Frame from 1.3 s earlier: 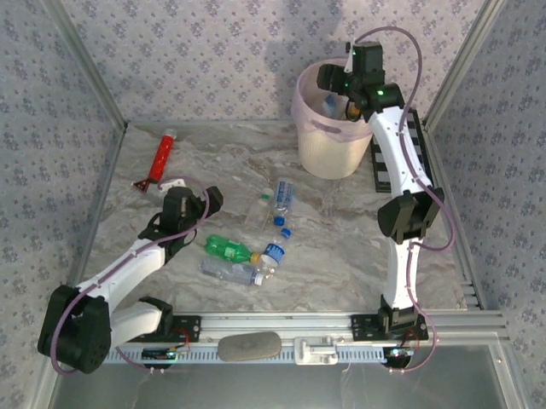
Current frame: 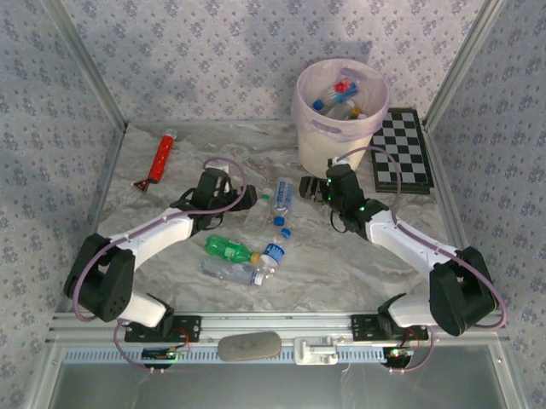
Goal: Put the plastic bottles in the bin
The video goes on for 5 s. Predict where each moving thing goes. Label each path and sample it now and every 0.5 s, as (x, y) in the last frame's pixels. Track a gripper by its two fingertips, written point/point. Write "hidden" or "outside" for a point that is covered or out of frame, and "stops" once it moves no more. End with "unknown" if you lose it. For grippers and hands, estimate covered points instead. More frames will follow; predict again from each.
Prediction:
clear bottle with green cap: (258, 210) (258, 210) (258, 210) (258, 206) (260, 186) (264, 181) (269, 180) (280, 174) (320, 118) (340, 86) (328, 95)
robot's left gripper: (224, 192)/(250, 187) (240, 209)/(266, 213) (244, 214)/(266, 220) (246, 214)/(259, 217) (245, 192)/(259, 194) (253, 190)/(266, 192) (254, 189)/(267, 192) (245, 186)/(267, 190) (213, 191)/(240, 184) (212, 195)/(238, 188) (210, 196)/(236, 189)
robot's right gripper: (306, 181)/(332, 184) (307, 175)/(335, 182) (306, 174)/(334, 180) (305, 174)/(333, 180) (280, 166)/(304, 170) (261, 171)/(279, 174) (253, 173)/(266, 175) (265, 171)/(277, 173) (312, 104)/(328, 105) (343, 63)/(359, 66) (322, 81)/(337, 85)

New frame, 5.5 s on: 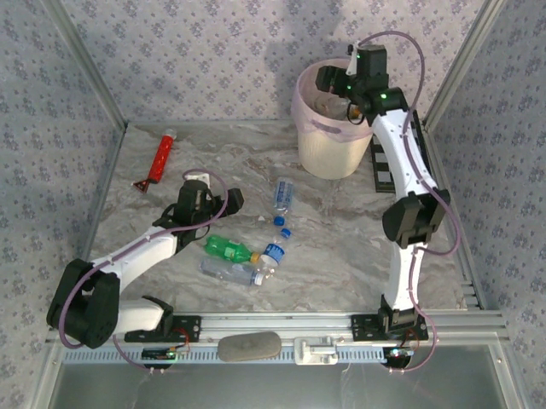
blue-capped bottle with pale blue label: (282, 201) (282, 201) (282, 201) (282, 201) (282, 201) (280, 187) (278, 168) (295, 140) (342, 99) (370, 78) hidden
robot's left gripper: (210, 196)/(236, 189) (206, 198)/(232, 189) (195, 197)/(220, 185) (190, 201)/(215, 188) (189, 203)/(214, 190) (189, 203)/(214, 189) (189, 202)/(214, 188) (203, 201)/(228, 190) (212, 199)/(237, 190) stops
robot's right gripper: (323, 74)/(348, 79) (296, 127)/(323, 124) (278, 181)/(305, 180) (268, 190)/(296, 189) (271, 197)/(294, 196) (275, 197)/(290, 197) (262, 179)/(275, 177) (282, 135)/(297, 131) (344, 84)/(361, 83) (359, 70)/(375, 72) (352, 80)/(376, 83)

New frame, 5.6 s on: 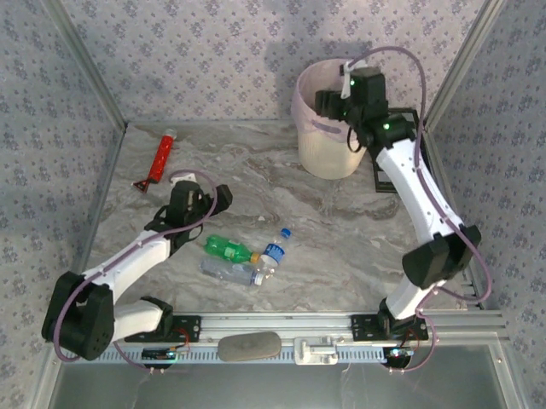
blue-capped bottle with dark blue label: (273, 254) (273, 254) (273, 254) (275, 255) (280, 256) (283, 255) (287, 187) (322, 109) (340, 83) (344, 92) (345, 102)
robot's left gripper: (197, 197)/(222, 186) (178, 200)/(202, 185) (175, 203)/(199, 188) (176, 204)/(200, 188) (178, 205)/(202, 189) (179, 205)/(203, 189) (185, 202)/(209, 188) (198, 197)/(224, 186) (203, 195)/(229, 186) (202, 198)/(228, 190) (194, 203)/(221, 193)
robot's right gripper: (323, 95)/(351, 94) (280, 178)/(304, 177) (263, 226)/(288, 229) (268, 242)/(294, 246) (272, 257)/(295, 257) (276, 256)/(291, 256) (277, 185)/(291, 183) (308, 86)/(325, 84) (343, 58)/(359, 59) (341, 85)/(359, 89) (337, 77)/(368, 83)

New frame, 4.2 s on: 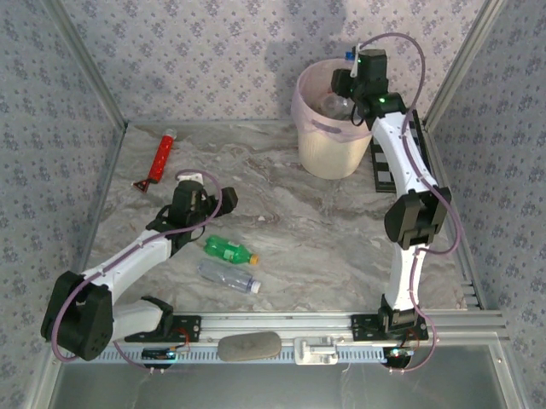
blue-capped bottle with dark blue label: (343, 87) (344, 96) (346, 105) (346, 111) stops
green bottle with yellow cap: (230, 251) (230, 251) (230, 251) (230, 251) (231, 251) (234, 254) (236, 257) (239, 255) (239, 239) (239, 220) (246, 199)
robot's left gripper: (202, 196)/(229, 188) (199, 199)/(226, 190) (189, 209)/(216, 197) (182, 230)/(208, 213) (200, 241)/(224, 223) (207, 241)/(230, 222) (214, 245)/(237, 227) (221, 245)/(244, 229) (230, 239)/(243, 229) (223, 208)/(234, 197) (234, 185)/(244, 176)
robot's right gripper: (340, 74)/(355, 76) (338, 81)/(364, 87) (323, 89)/(356, 91) (280, 164)/(309, 160) (275, 172)/(304, 171) (279, 174)/(309, 173) (282, 175)/(312, 174) (284, 175)/(315, 174) (286, 176)/(317, 175) (269, 195)/(294, 187) (252, 208)/(273, 199)

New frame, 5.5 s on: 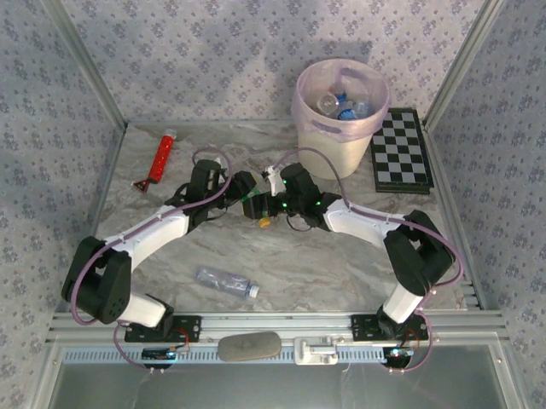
green bottle with yellow cap: (252, 199) (256, 194) (287, 156) (328, 105) (356, 73) (346, 89) (347, 99) (347, 104) stops
clear bottle with white cap: (227, 282) (227, 282) (227, 282) (227, 282) (227, 282) (227, 282) (227, 282) (227, 282) (227, 281) (228, 279) (230, 264)
robot's left gripper: (242, 184)/(252, 175) (236, 186)/(254, 170) (195, 193)/(213, 174) (196, 205)/(214, 185) (199, 206)/(218, 187) (200, 202)/(219, 183) (195, 213)/(217, 194) (196, 257)/(222, 241) (193, 285)/(218, 265) (205, 275)/(222, 258) (211, 257)/(219, 247)
robot's right gripper: (243, 206)/(260, 200) (246, 202)/(258, 198) (275, 172)/(290, 168) (332, 99)/(351, 98) (343, 76)/(362, 78) (334, 87)/(359, 89) (321, 104)/(353, 104) (285, 168)/(315, 164) (284, 177)/(314, 174) (290, 181)/(320, 178) (289, 184)/(319, 181)

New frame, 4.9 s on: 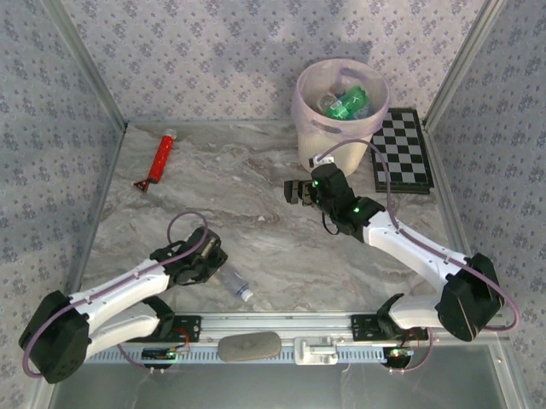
clear bottle with white cap: (229, 275) (235, 220) (252, 191) (256, 194) (272, 169) (311, 106) (316, 92) (314, 89) stops
robot's left gripper: (211, 263)/(220, 252) (215, 208)/(222, 198) (239, 177)/(245, 170) (243, 177)/(250, 170) (219, 178)/(237, 161) (199, 189)/(219, 172) (198, 195)/(218, 178) (196, 196)/(216, 179) (196, 196)/(216, 179) (196, 195)/(217, 178) (190, 195)/(211, 178)
robot's right gripper: (290, 183)/(321, 180) (264, 199)/(289, 189) (249, 206)/(271, 195) (248, 204)/(260, 198) (257, 199)/(267, 195) (299, 117)/(313, 116) (315, 78)/(329, 80) (313, 87)/(331, 89) (319, 85)/(344, 87) (299, 73)/(324, 73) (282, 68)/(305, 70)

